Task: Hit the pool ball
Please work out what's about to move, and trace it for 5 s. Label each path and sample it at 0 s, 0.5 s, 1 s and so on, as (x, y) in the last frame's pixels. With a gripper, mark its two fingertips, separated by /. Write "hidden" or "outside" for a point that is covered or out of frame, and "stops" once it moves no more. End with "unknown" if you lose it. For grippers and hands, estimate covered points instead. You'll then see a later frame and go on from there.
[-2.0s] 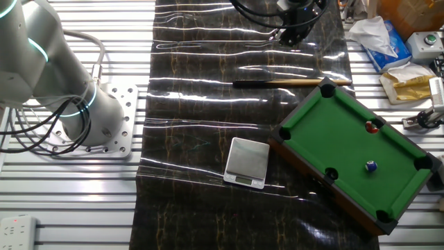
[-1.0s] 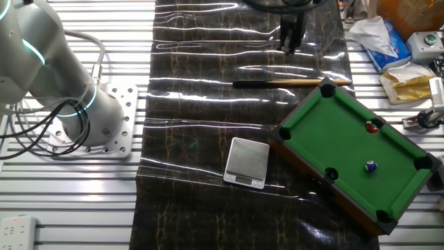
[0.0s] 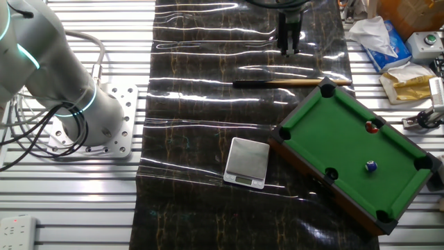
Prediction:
gripper: (284, 58)/(284, 58) (285, 58)/(285, 58) (285, 60)/(285, 54) (286, 59)/(285, 53) (286, 59)/(285, 53) (285, 59)/(285, 53) (285, 59)/(285, 54) (285, 59)/(284, 53) (285, 59)/(284, 53) (291, 60)/(290, 54) (296, 61)/(296, 55)

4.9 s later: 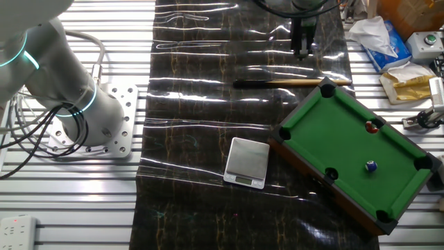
gripper: (297, 60)/(296, 55) (296, 61)/(295, 55) (296, 61)/(295, 55) (295, 61)/(295, 55) (294, 61)/(294, 55) (294, 58)/(294, 57) (295, 58)/(295, 58) (295, 61)/(295, 56) (294, 61)/(294, 56) (294, 66)/(294, 61) (290, 73)/(291, 67)

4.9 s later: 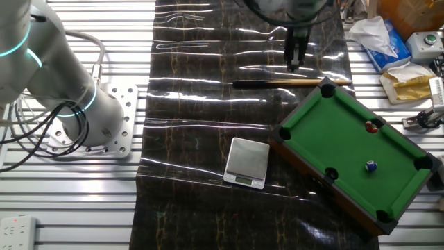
wooden pool cue with black handle: (291, 83) (291, 83) (291, 83) (291, 83) (291, 83) (292, 82) (293, 79) (295, 74) (298, 68) (302, 62) (306, 59)
gripper: (290, 72)/(290, 66) (289, 76)/(289, 71) (285, 84)/(286, 73) (284, 86)/(285, 75) (283, 87)/(284, 76) (283, 84)/(283, 79) (285, 83)/(285, 79) (286, 77)/(287, 73) (291, 68)/(292, 64) (293, 62)/(294, 59) (296, 58)/(298, 55)

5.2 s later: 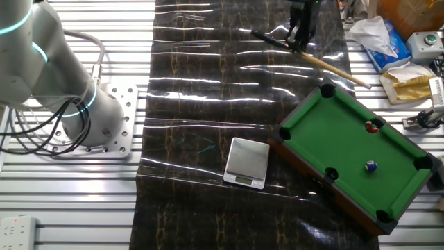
wooden pool cue with black handle: (309, 59) (314, 62) (321, 67) (329, 71) (335, 75) (340, 77) (345, 79) (349, 80) (352, 80) (356, 82) (359, 85)
gripper: (298, 57)/(301, 54) (303, 59)/(307, 56) (309, 62)/(313, 60) (321, 66)/(326, 65) (329, 73)/(334, 72) (336, 74)/(342, 73) (338, 75)/(343, 73) (341, 75)/(346, 74) (345, 74)/(350, 73) (350, 73)/(355, 73) (352, 75)/(357, 75)

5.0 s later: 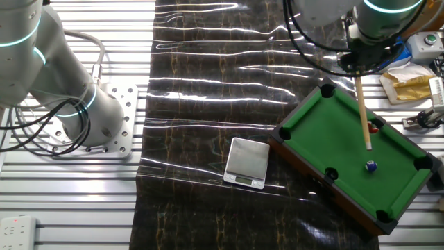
wooden pool cue with black handle: (359, 85) (359, 90) (365, 97) (361, 101) (362, 98) (363, 95) (364, 92) (364, 91) (365, 92) (366, 93) (362, 94)
blue pool ball: (371, 166) (371, 166) (371, 167) (371, 167) (384, 165) (396, 162) (407, 159) stops
gripper: (352, 75)/(357, 75) (352, 81)/(358, 81) (357, 86)/(362, 85) (353, 89)/(359, 88) (355, 88)/(361, 88) (356, 87)/(362, 86) (357, 83)/(363, 83) (357, 82)/(363, 82) (358, 83)/(363, 82) (357, 85)/(362, 84) (355, 88)/(359, 86)

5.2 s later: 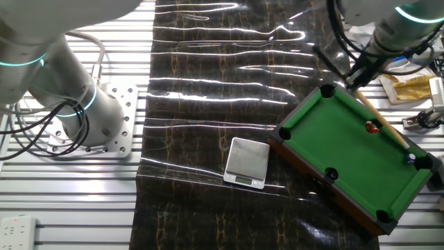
wooden pool cue with black handle: (359, 95) (351, 96) (343, 98) (337, 100) (333, 104) stops
gripper: (350, 91)/(353, 88) (341, 93)/(344, 90) (333, 96)/(335, 92) (327, 99)/(329, 94) (322, 103)/(323, 98) (323, 104)/(325, 100) stops

